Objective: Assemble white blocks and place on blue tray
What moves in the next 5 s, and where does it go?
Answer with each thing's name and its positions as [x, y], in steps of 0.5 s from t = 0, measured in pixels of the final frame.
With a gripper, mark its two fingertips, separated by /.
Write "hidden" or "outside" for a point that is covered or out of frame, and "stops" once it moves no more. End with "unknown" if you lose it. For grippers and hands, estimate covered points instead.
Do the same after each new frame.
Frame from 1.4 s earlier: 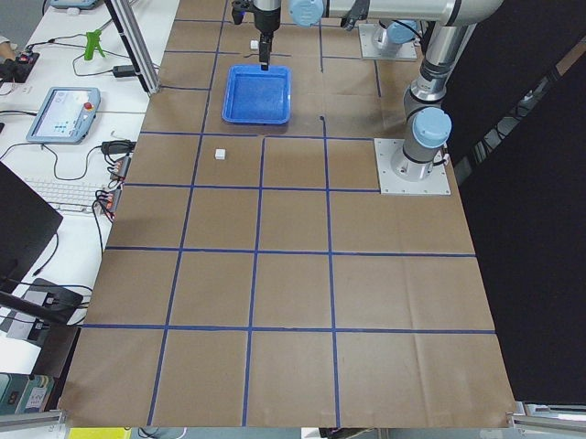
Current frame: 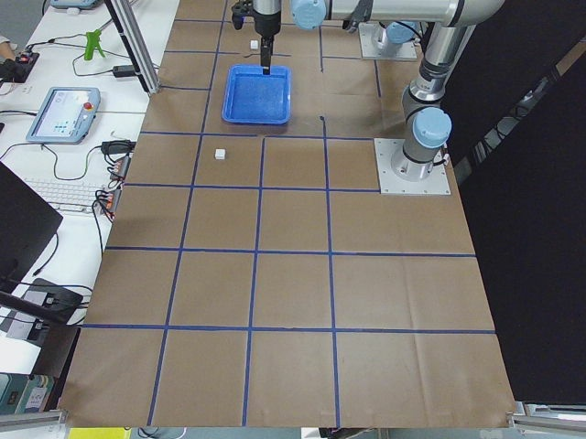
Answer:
small white block: [220, 154] [220, 154] [220, 154] [220, 154] [220, 154] [222, 138] [235, 116] [254, 100] [261, 96] stops
left gripper: [266, 74]/[266, 69] [250, 102]/[250, 95] [233, 131]/[234, 122] [216, 159]/[218, 148] [217, 160]/[219, 151] [219, 143]/[224, 135] [230, 118]/[238, 113] [249, 98]/[259, 98] [256, 94]/[267, 94] [256, 94]/[271, 94] [267, 79]/[278, 78]
right gripper: outside outside outside [246, 25]/[268, 26] [246, 35]/[266, 36] [247, 42]/[264, 43] [249, 44]/[261, 44] [250, 43]/[259, 43] [251, 30]/[261, 30] [255, 20]/[266, 20] [256, 29]/[266, 29]

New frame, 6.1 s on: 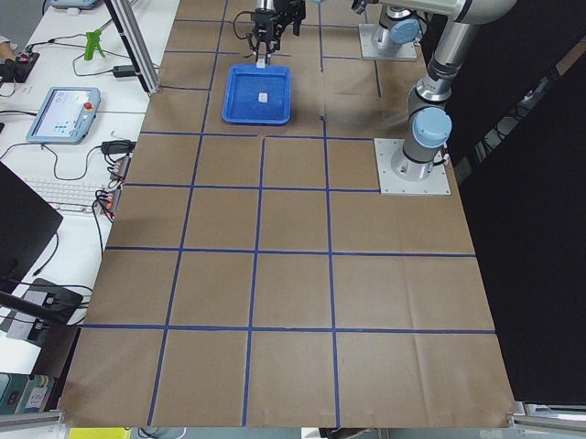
small white block: [261, 63] [263, 78] [265, 88] stops
left gripper: [297, 36]/[297, 30] [286, 46]/[286, 41] [278, 54]/[278, 49] stops
right gripper: [256, 62]/[266, 62] [259, 76]/[269, 76] [260, 86]/[270, 86] [260, 88]/[270, 88] [259, 89]/[269, 89] [259, 90]/[269, 90] [259, 90]/[269, 90] [259, 90]/[269, 90] [259, 90]/[270, 90] [258, 90]/[271, 90] [259, 66]/[275, 66]

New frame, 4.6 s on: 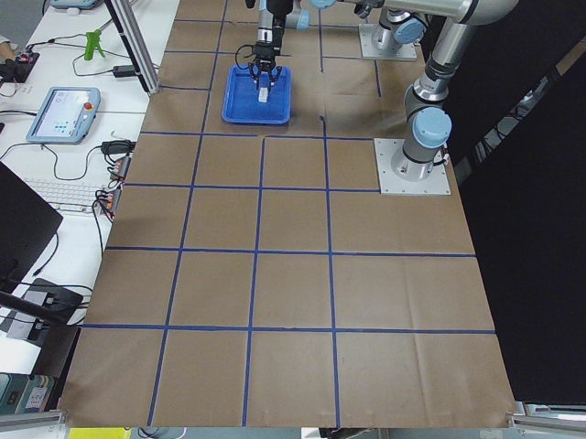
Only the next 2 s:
right gripper: [257, 90]/[271, 90] [260, 59]/[276, 59] [262, 29]/[281, 29] outside outside

